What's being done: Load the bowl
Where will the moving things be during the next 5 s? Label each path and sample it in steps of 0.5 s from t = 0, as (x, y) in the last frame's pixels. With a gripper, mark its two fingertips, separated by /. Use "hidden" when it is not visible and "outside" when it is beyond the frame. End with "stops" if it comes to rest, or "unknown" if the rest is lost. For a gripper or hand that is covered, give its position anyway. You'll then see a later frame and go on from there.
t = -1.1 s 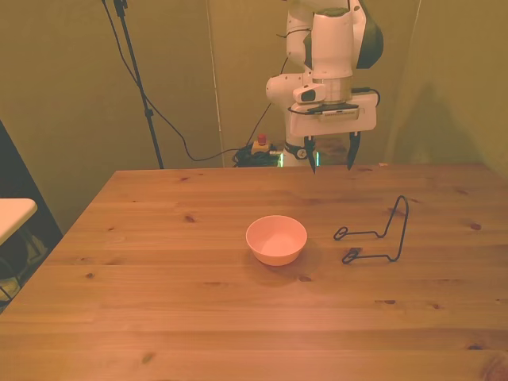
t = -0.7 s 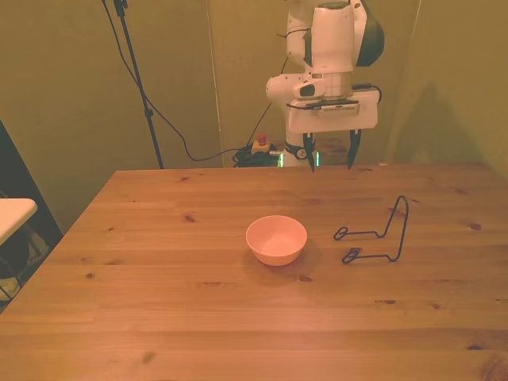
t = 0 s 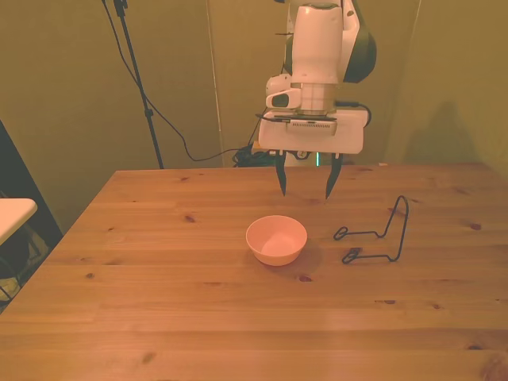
pink bowl: (276, 240) (276, 240) (276, 240) (274, 240) (268, 240) (262, 239) (286, 214) (343, 196) (372, 200) (379, 207) (377, 214)
gripper: (285, 191)/(323, 194) (280, 212)/(318, 217) (276, 234)/(314, 241) (279, 238)/(310, 243) (283, 241)/(299, 244) (288, 242)/(289, 242) (304, 213)/(304, 213) (364, 170)/(364, 170) (389, 179)/(389, 179) (393, 185)/(393, 185) (390, 191)/(390, 191)

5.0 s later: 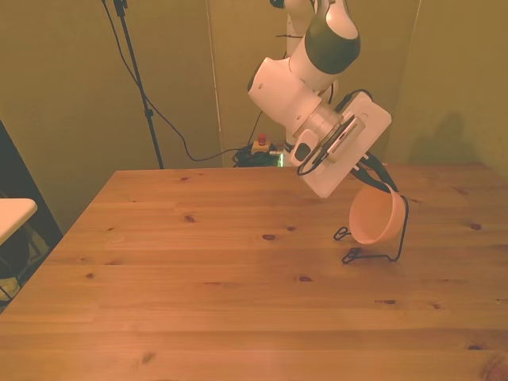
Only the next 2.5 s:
pink bowl: (377, 214) (377, 216) (376, 219) (377, 221) stops
gripper: (390, 191)/(390, 191) (391, 194)/(391, 194) (389, 196)/(389, 196) (388, 199)/(388, 199) (389, 199)/(389, 199) (386, 207)/(397, 193)

